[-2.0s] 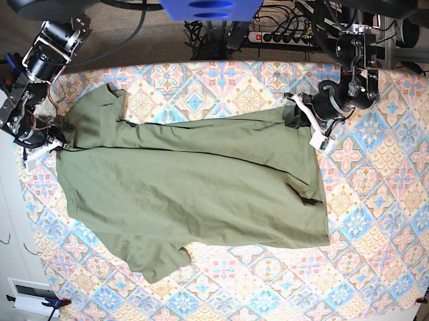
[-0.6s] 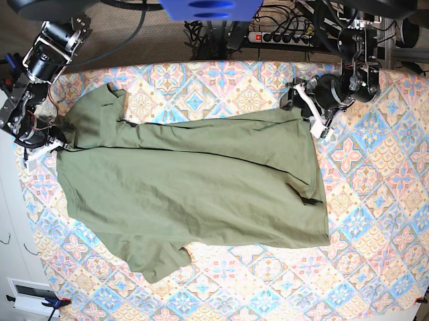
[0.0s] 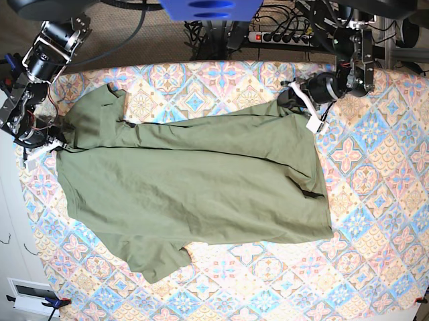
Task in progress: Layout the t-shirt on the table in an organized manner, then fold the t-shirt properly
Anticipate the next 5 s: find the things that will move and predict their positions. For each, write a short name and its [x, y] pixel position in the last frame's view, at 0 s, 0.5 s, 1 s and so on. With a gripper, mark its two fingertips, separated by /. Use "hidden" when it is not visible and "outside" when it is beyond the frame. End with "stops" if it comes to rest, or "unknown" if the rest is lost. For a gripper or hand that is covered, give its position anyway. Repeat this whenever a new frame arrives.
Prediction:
olive green t-shirt: [189, 179] [191, 176] [191, 175] [191, 175] [191, 175] [191, 175] [191, 175] [191, 175] [191, 174] [193, 164] [194, 157]
robot's left gripper: [282, 95]/[281, 95] [296, 88]/[296, 88] [292, 48]/[292, 47] [302, 77]/[300, 75] [331, 93]/[320, 89] [311, 92]/[300, 89] [292, 92]/[282, 86] [297, 92]/[286, 87] [265, 81]/[265, 81] [290, 59]/[290, 59] [293, 32]/[292, 30]

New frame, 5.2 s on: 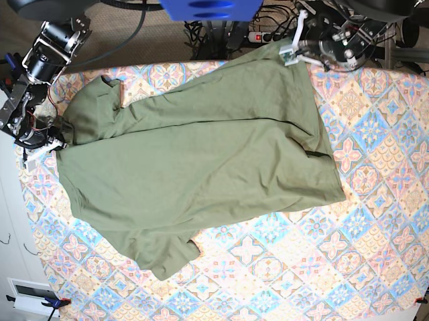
olive green t-shirt: [194, 156] [190, 157] [190, 157] [190, 157] [190, 157] [190, 157] [190, 157] [190, 157] [189, 172] [190, 197] [190, 196]
robot's left gripper: [299, 30]/[298, 28] [298, 28]/[298, 28] [335, 111]/[334, 111] [338, 174]/[321, 172] [334, 187]/[318, 190] [334, 186]/[318, 190] [344, 186]/[329, 191] [327, 183]/[312, 190] [318, 208]/[318, 208] [360, 272]/[360, 272] [348, 244]/[333, 251]
robot's right gripper: [64, 139]/[63, 139] [52, 151]/[51, 151] [51, 157]/[50, 157] [51, 156]/[50, 156] [52, 157]/[51, 156] [56, 157]/[54, 157] [56, 157]/[55, 157] [57, 157]/[55, 157] [57, 157]/[55, 157] [60, 163]/[58, 163] [59, 162]/[58, 161]

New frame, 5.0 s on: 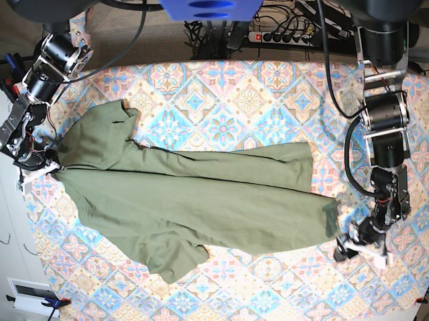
olive green t-shirt: [190, 196] [191, 196] [191, 196] [191, 195] [194, 183] [202, 177] [210, 172] [214, 171] stops
robot's left gripper: [348, 244]/[333, 251] [324, 159]/[312, 160] [305, 157]/[295, 159] [291, 152]/[291, 152] [321, 132]/[320, 131] [314, 70]/[314, 70] [354, 112]/[351, 110] [333, 96]/[326, 89] [339, 97]/[335, 92] [335, 96]/[331, 92] [334, 99]/[330, 95]
robot's right gripper: [59, 162]/[58, 161] [60, 162]/[59, 161] [66, 162]/[65, 162] [66, 162]/[65, 162] [62, 163]/[61, 163] [50, 157]/[49, 156] [44, 156]/[43, 156] [47, 149]/[46, 148] [71, 138]/[61, 138] [108, 130]/[100, 130] [126, 119]/[117, 117]

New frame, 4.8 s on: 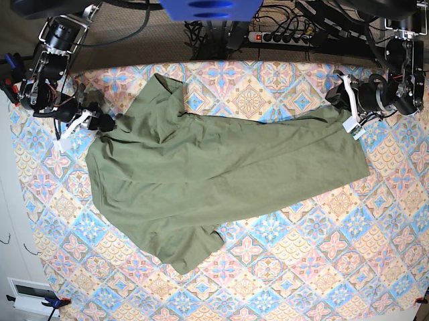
olive green t-shirt: [214, 171] [214, 171] [212, 168] [211, 166] [212, 166] [212, 166] [222, 172] [233, 178] [235, 178] [227, 175] [222, 173]
robot's left gripper: [334, 96]/[330, 92] [332, 100]/[328, 96] [332, 101]/[328, 97] [328, 104]/[324, 99] [377, 139]/[360, 134] [359, 159]/[348, 164] [349, 224]/[349, 224] [361, 258]/[360, 258] [358, 264]/[357, 264] [368, 266]/[367, 266] [363, 255]/[344, 260]
robot's right gripper: [115, 119]/[106, 118] [129, 128]/[120, 126] [84, 118]/[82, 117] [68, 111]/[66, 111] [85, 111]/[83, 110] [86, 111]/[83, 111] [97, 108]/[91, 108] [130, 128]/[119, 130] [128, 115]/[127, 116] [89, 109]/[89, 109] [89, 103]/[88, 103]

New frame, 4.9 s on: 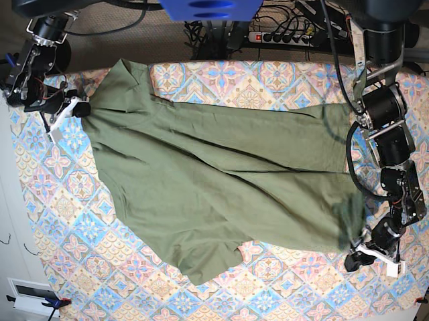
olive green t-shirt: [222, 173] [222, 173] [222, 173] [222, 173] [222, 173] [222, 173] [222, 173] [222, 172] [224, 167] [228, 155] [229, 153]
robot's left gripper: [359, 258]/[345, 262] [362, 198]/[340, 196] [362, 141]/[340, 138] [350, 129]/[337, 129] [359, 131]/[338, 132] [339, 126]/[330, 126] [340, 125]/[332, 125] [321, 118]/[321, 118] [343, 87]/[343, 87] [334, 49]/[333, 48] [347, 47]/[338, 34]

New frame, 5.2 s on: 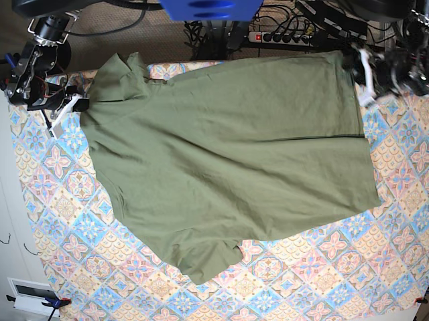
olive green t-shirt: [229, 153] [229, 153] [229, 153] [229, 153] [229, 153] [230, 151] [233, 148] [238, 146] stops
robot's left gripper: [357, 71]/[347, 59] [368, 100]/[355, 97] [355, 106]/[343, 104] [357, 102]/[345, 99] [351, 97]/[346, 96] [353, 86]/[353, 86] [358, 79]/[357, 79] [364, 80]/[364, 79] [386, 112]/[370, 103] [394, 140]/[382, 145] [382, 163]/[374, 174]
robot's right gripper: [87, 99]/[87, 99] [88, 99]/[87, 99] [90, 99]/[89, 99] [91, 99]/[91, 99] [90, 104]/[90, 104] [90, 105]/[90, 105] [92, 103]/[92, 103] [92, 113]/[92, 113] stops

